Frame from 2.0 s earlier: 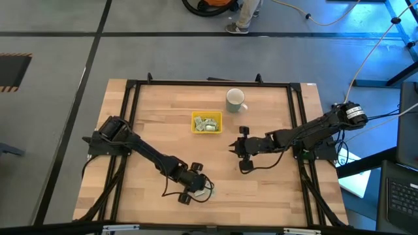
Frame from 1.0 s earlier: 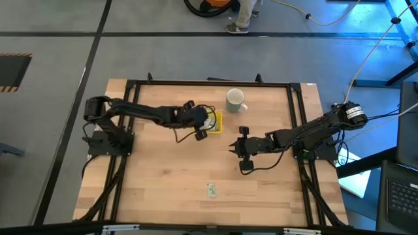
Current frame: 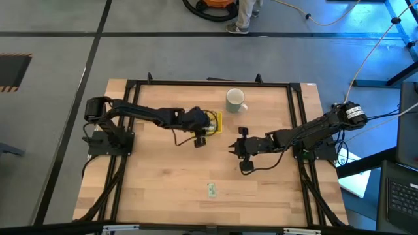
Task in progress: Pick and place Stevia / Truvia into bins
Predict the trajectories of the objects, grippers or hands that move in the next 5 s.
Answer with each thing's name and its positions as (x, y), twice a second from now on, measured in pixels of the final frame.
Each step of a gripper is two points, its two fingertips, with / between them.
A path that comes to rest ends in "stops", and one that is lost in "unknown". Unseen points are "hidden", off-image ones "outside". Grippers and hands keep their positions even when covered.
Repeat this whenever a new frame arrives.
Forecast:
green and white sweetener packet: (212, 190) (212, 190) (212, 190) (212, 190) (209, 189) (213, 183) (215, 160) (214, 130) (214, 124) stops
robot's left gripper: (209, 127)/(209, 130) (202, 161)/(202, 164) (201, 167)/(201, 170) (202, 167)/(202, 170) (202, 167)/(202, 170) (202, 167)/(202, 170) (202, 168)/(202, 171) (201, 171)/(201, 174) (201, 170)/(201, 173) (203, 163)/(202, 166) (208, 149)/(208, 152)
robot's right gripper: (229, 152)/(229, 148) (224, 165)/(223, 161) (215, 184)/(213, 181) (214, 189)/(212, 186) (213, 187)/(212, 185) (213, 183)/(213, 183) (216, 158)/(216, 158) (214, 125)/(214, 125) (215, 123)/(214, 122) (218, 129)/(218, 125) (239, 140)/(238, 135)

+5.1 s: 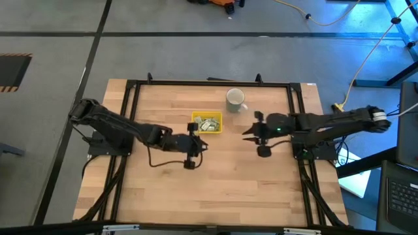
robot's left gripper: (208, 146)/(208, 149) (195, 137)/(195, 140) (178, 126)/(178, 128) (171, 119)/(172, 122) (168, 118)/(168, 120) (164, 117)/(165, 120) stops
robot's right gripper: (243, 139)/(242, 135) (253, 138)/(253, 134) (258, 138)/(258, 133) (261, 136)/(261, 132) (263, 136)/(263, 132) (263, 133)/(263, 129) stops

